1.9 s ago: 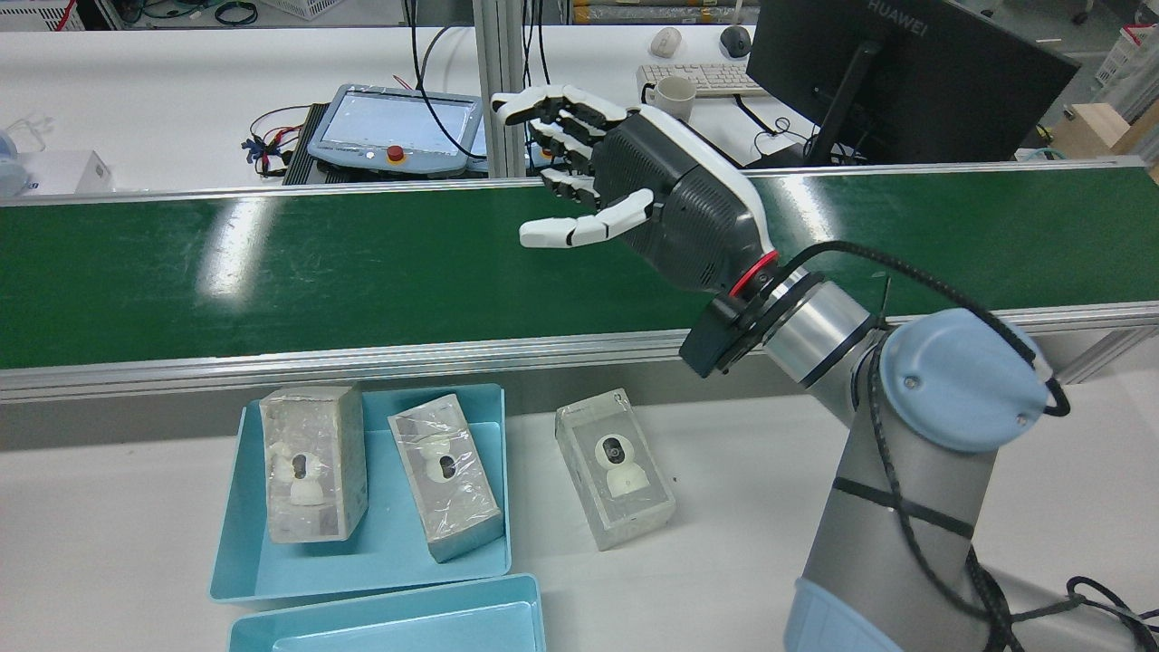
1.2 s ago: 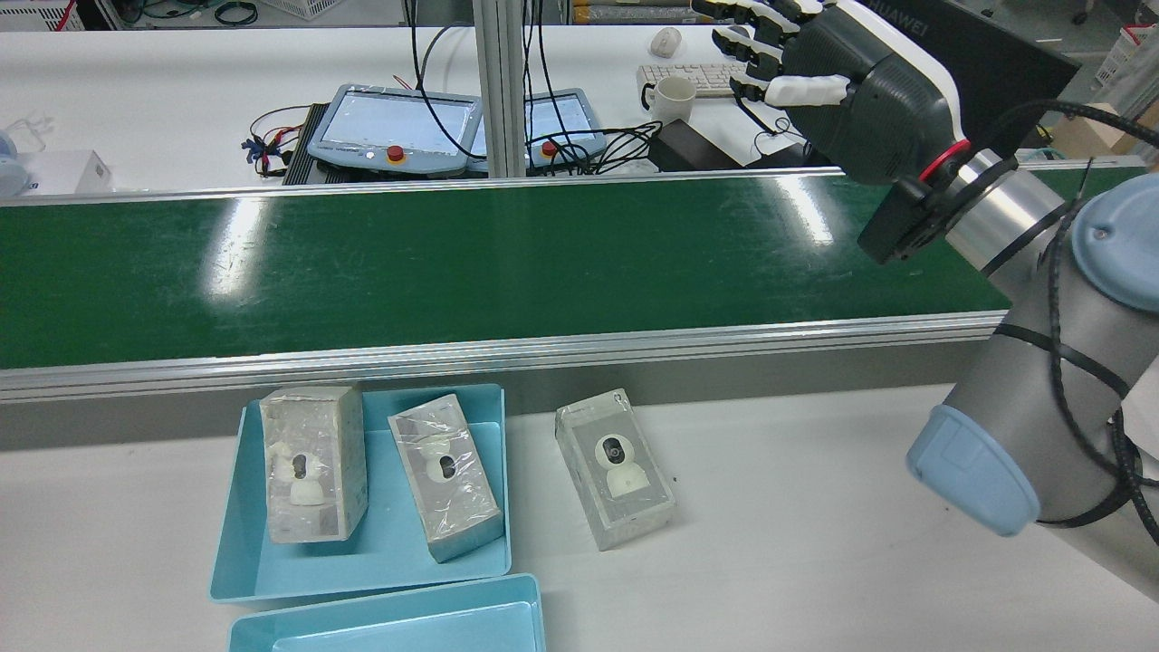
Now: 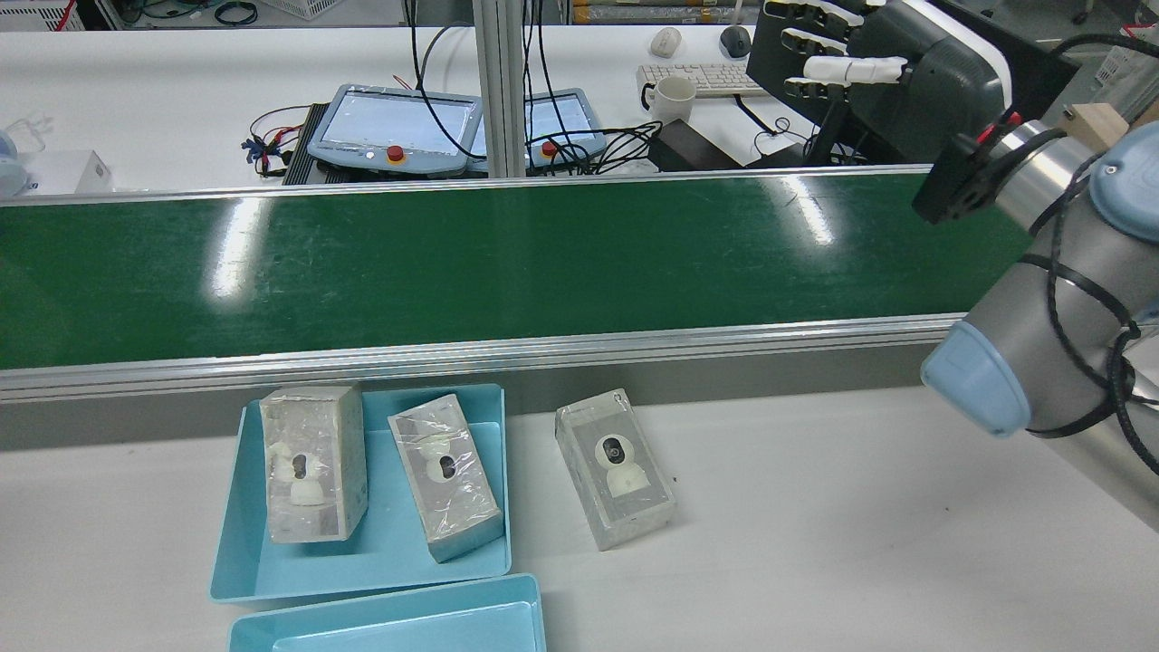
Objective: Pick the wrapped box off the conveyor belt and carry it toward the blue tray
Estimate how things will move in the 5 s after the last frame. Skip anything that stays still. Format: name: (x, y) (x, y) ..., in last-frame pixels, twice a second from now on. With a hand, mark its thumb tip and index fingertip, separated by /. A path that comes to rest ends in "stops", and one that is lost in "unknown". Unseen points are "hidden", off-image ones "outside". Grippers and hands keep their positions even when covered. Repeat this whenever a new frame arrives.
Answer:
plastic-wrapped white box: hidden (5, 254) (17, 238) (35, 232) (53, 226) (72, 221) (106, 219) (140, 218) (174, 216) (210, 214) (245, 214)
five-fingered robot hand: (806, 69)/(766, 5) (753, 62)/(745, 23) (734, 67)/(710, 3) (709, 95)/(685, 23) (683, 125)/(661, 46) (658, 153)/(638, 68) (644, 159)/(626, 73) (630, 166)/(613, 79) (628, 169)/(610, 82) (632, 170)/(614, 85) (634, 170)/(621, 73)

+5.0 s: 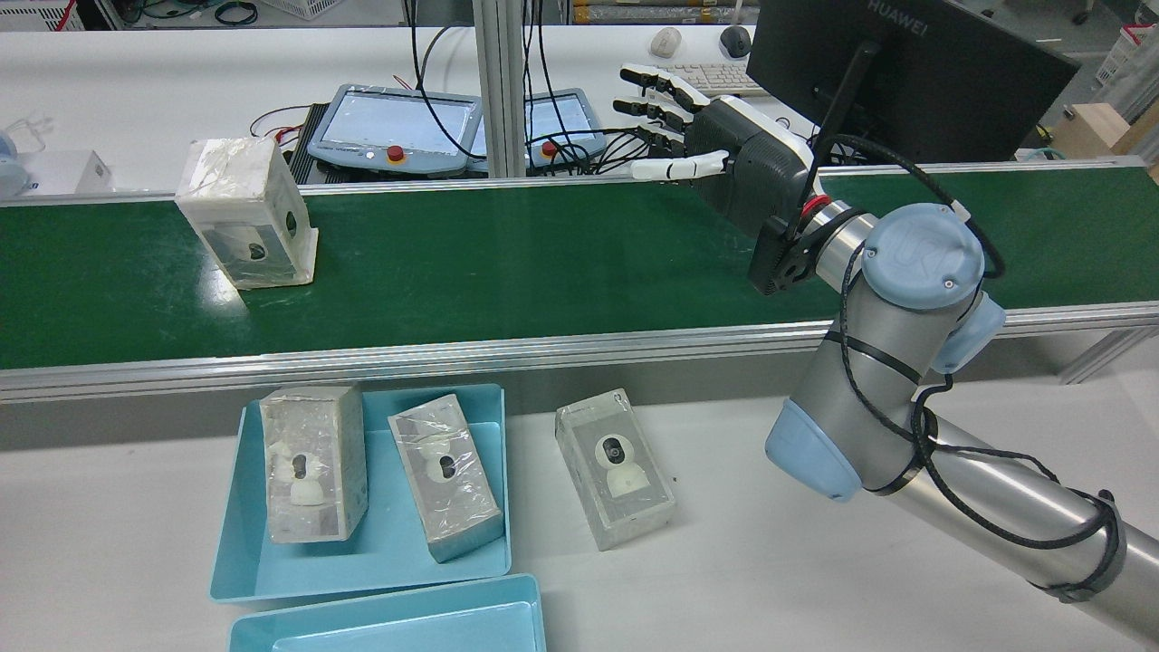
plastic-wrapped white box: (246, 214) (283, 212) (319, 210) (353, 209) (388, 207) (422, 205) (456, 203) (490, 203) (526, 202) (561, 201) (582, 207)
five-fingered robot hand: (634, 170)/(621, 72) (636, 168)/(619, 76) (637, 174)/(628, 72) (652, 178)/(647, 67) (648, 177)/(642, 68) (638, 177)/(634, 65) (626, 188)/(625, 73) (618, 201)/(617, 87) (613, 205)/(612, 96) (609, 206)/(608, 101) (607, 210)/(611, 119)

